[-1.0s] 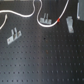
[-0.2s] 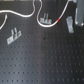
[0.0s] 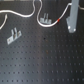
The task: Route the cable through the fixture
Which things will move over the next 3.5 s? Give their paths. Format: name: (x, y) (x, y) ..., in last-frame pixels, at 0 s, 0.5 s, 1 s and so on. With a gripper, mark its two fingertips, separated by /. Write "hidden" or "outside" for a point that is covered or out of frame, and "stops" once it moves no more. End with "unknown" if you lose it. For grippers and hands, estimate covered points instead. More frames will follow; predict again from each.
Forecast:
white cable with red marker: (38, 16) (38, 16) (38, 17) (38, 18) stops
robot gripper: (75, 8)/(76, 7) (72, 10)/(73, 9) (67, 11)/(68, 10) (64, 12)/(66, 12) (64, 16)/(66, 15) (66, 18)/(68, 17) (65, 18)/(66, 18) (65, 18)/(67, 18)

